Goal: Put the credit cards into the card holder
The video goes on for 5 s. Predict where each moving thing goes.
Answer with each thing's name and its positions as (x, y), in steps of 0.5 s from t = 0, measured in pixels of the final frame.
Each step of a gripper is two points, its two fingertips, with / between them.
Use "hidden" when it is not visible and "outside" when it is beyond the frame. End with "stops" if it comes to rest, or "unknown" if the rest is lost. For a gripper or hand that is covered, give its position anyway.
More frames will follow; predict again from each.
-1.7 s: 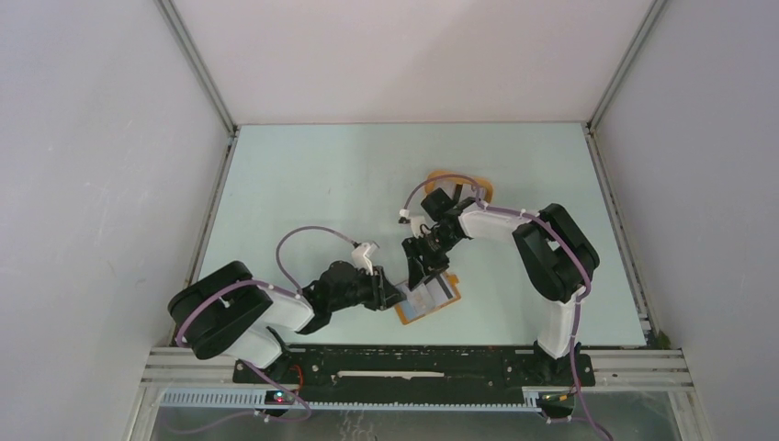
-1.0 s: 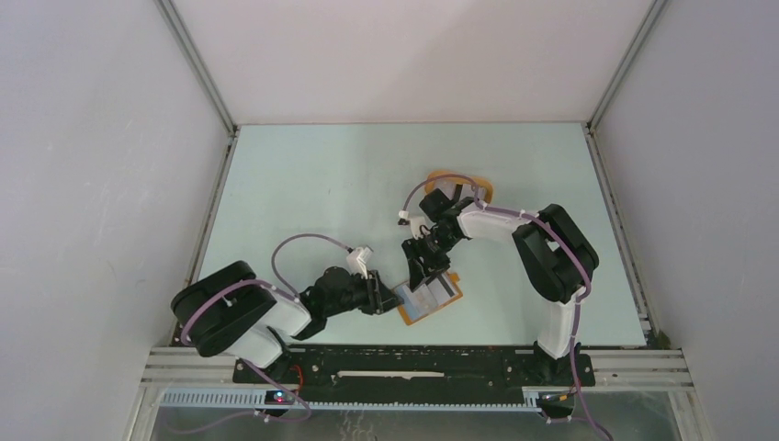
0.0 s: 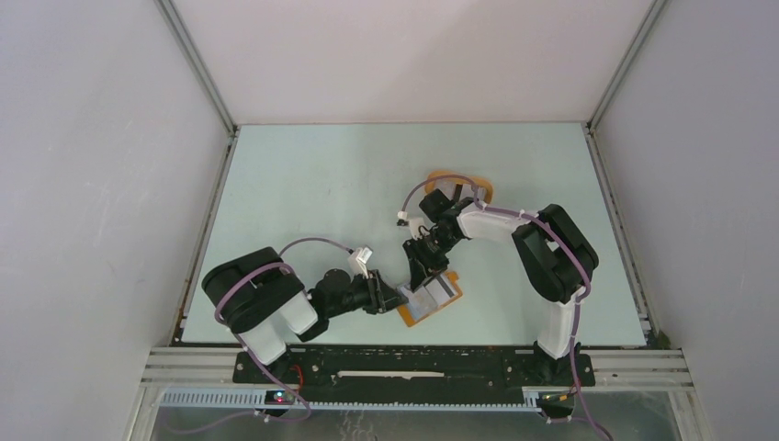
grey card with dark stripe: (420, 300) (417, 301) (416, 299) (415, 297) (416, 297) (417, 297) (419, 296) (421, 295) (427, 291) (435, 288) (441, 286)
robot's left gripper: (402, 297)/(407, 298) (399, 298)/(405, 299) (398, 297)/(403, 297) (398, 297)/(402, 297) (398, 297)/(402, 297) (398, 298)/(403, 298) (402, 296)/(403, 296) (407, 293)/(408, 293) (416, 286)/(417, 286) (429, 278)/(431, 278) (428, 279)/(430, 279)
robot's right gripper: (412, 290)/(419, 287) (412, 290)/(420, 287) (413, 290)/(424, 286) (419, 282)/(427, 278) (425, 283)/(426, 283) (426, 286)/(426, 286) (426, 286)/(426, 286) (426, 286)/(426, 286) (428, 281)/(429, 280) (449, 241)/(451, 240) (452, 235)/(454, 233)

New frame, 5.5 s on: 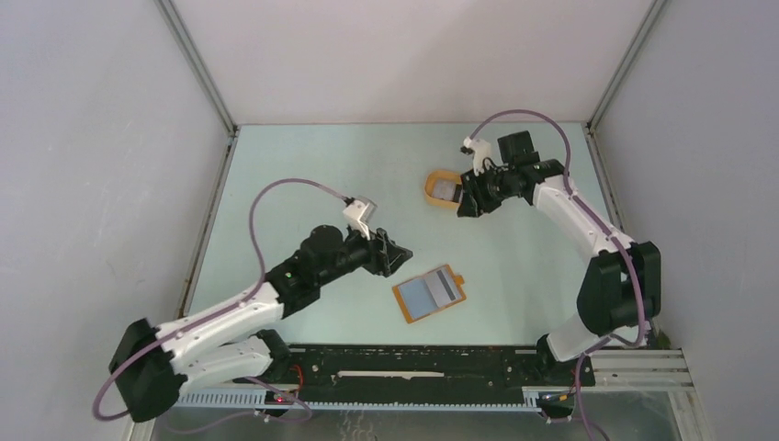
orange oval tray: (459, 191) (459, 191) (459, 191) (459, 192) (457, 198) (449, 215) (446, 218) (444, 218) (443, 218) (443, 216) (438, 219)
silver credit card: (444, 190) (444, 190) (444, 190) (444, 190) (445, 196) (448, 225) (448, 231) (446, 231) (443, 233) (438, 230) hidden
silver credit card: hidden (473, 195) (473, 195) (474, 196) (475, 200) hidden (441, 206) (443, 205) (443, 205) hidden hidden
robot's left gripper: (395, 244)/(411, 253) (341, 224)/(373, 244) (325, 227)/(357, 246) stops
robot's right gripper: (460, 213)/(467, 209) (458, 184)/(465, 181) (463, 196)/(473, 190) (465, 203)/(475, 197) (464, 212)/(470, 208) (434, 232)/(439, 228) (445, 219)/(450, 208) (459, 248)/(455, 233) (459, 250)/(458, 245) (443, 246)/(443, 246) (412, 241)/(414, 240)

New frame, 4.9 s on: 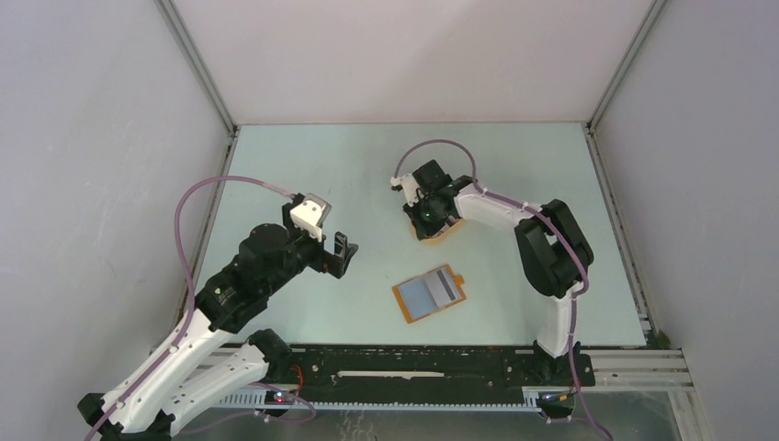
orange oval tray: (438, 218) (433, 227) (432, 227) (431, 227) (431, 226) (430, 226) (428, 227) (425, 229) (422, 231) (417, 234) (416, 235)
silver credit card: hidden (421, 235) (418, 233) (418, 232) (417, 232) (417, 232) (415, 234) (411, 236) (408, 239) (404, 243) (403, 244)
silver credit card: hidden (444, 222) (444, 220) (444, 220) (444, 220) (444, 220) (442, 221) (439, 223) (436, 225) (431, 228) (430, 229)
robot's right gripper: (420, 238)/(420, 237) (401, 248)/(408, 242) (409, 211)/(422, 194) (418, 211)/(434, 202) (416, 225)/(431, 222) (414, 226)/(428, 224) (409, 227)/(421, 228) (405, 225)/(414, 227) (404, 226)/(410, 229) (401, 233)/(407, 235) (394, 236)/(398, 239)

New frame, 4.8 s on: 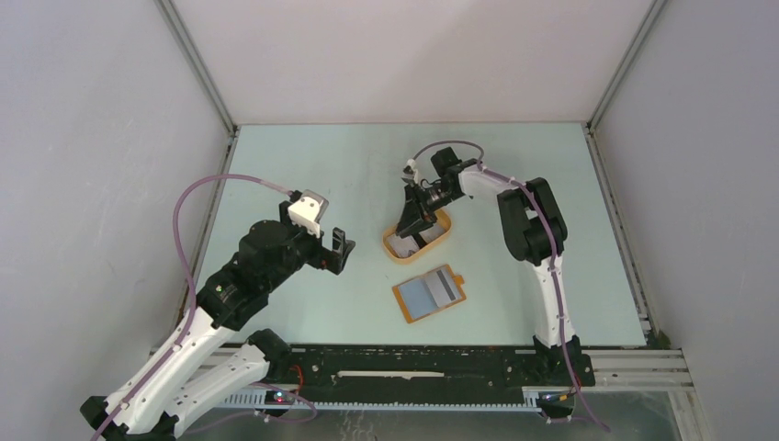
orange oval tray: (416, 235) (416, 235) (416, 235) (416, 235) (414, 236) (408, 240) (403, 244) (394, 249) (389, 252) stops
silver credit card: (403, 244) (403, 244) (403, 244) (403, 244) (400, 245) (394, 248) (387, 251) (379, 256) (375, 260) stops
silver credit card: (430, 229) (430, 229) (430, 229) (430, 229) (427, 230) (422, 234) (417, 238) (409, 243) (403, 246) stops
robot's right gripper: (396, 233)/(400, 236) (400, 240)/(406, 241) (411, 237)/(419, 235) (407, 241)/(415, 241) (401, 240)/(409, 241) (395, 237)/(401, 240) (388, 242)/(393, 245) (381, 251)/(386, 254) (375, 258)/(381, 258) (368, 254)/(373, 250) (373, 255)/(380, 250)

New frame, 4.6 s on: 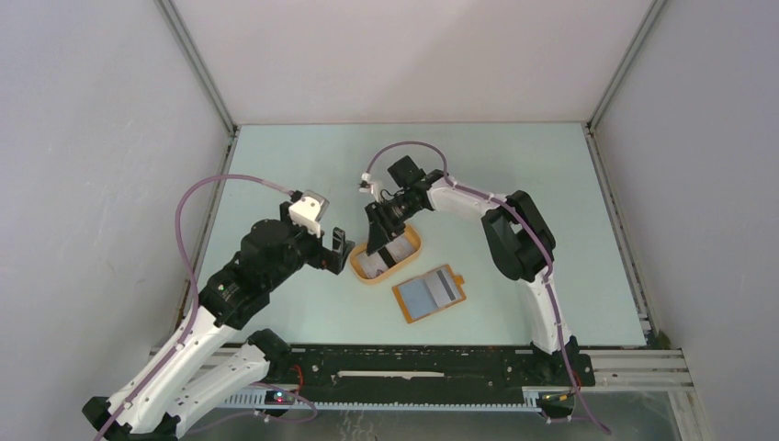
silver credit card: (399, 249) (400, 249) (400, 249) (402, 250) (403, 251) (406, 256) (410, 261) (410, 262) (411, 255) (413, 251) (414, 248)
robot's left gripper: (320, 225)/(352, 242) (318, 228)/(351, 241) (335, 271)/(359, 267) (346, 269)/(359, 265) (354, 269)/(357, 268) (357, 267)/(359, 266) (356, 263)/(357, 263) (356, 262)/(356, 262) (357, 257)/(357, 257) (362, 258)/(362, 258) (364, 259)/(364, 259)
robot's right gripper: (368, 253)/(373, 250) (373, 255)/(381, 251) (378, 261)/(389, 256) (378, 260)/(389, 257) (376, 260)/(388, 260) (369, 258)/(380, 260) (375, 248)/(387, 248) (382, 249)/(394, 245) (387, 255)/(400, 254) (383, 251)/(396, 252) (376, 250)/(389, 252)

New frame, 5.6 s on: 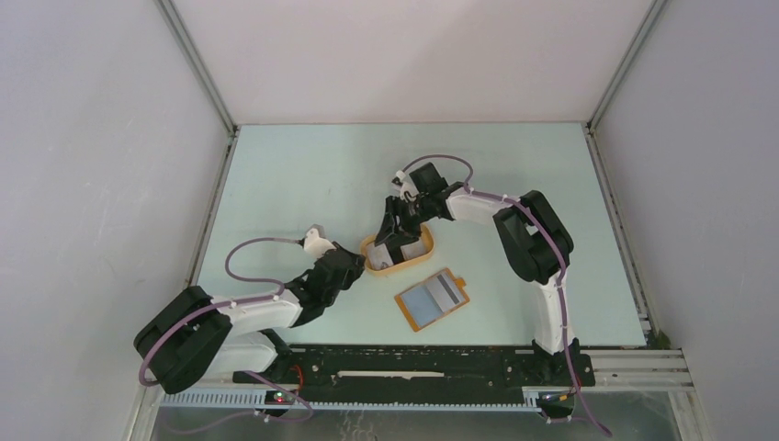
robot's left gripper: (362, 258)/(363, 258) (362, 261)/(365, 259) (362, 261)/(365, 259) (362, 259)/(364, 257) (361, 260)/(364, 258) (365, 261)/(368, 259) (366, 266)/(375, 260) (369, 265)/(381, 258) stops
robot's right gripper: (375, 244)/(386, 248) (367, 244)/(376, 248) (366, 247)/(373, 249) (365, 250)/(370, 253) (368, 255)/(375, 259) (372, 257)/(382, 259) (373, 256)/(384, 259) (377, 251)/(388, 255) (384, 248)/(394, 251) (390, 248)/(397, 249) (384, 251)/(392, 253)

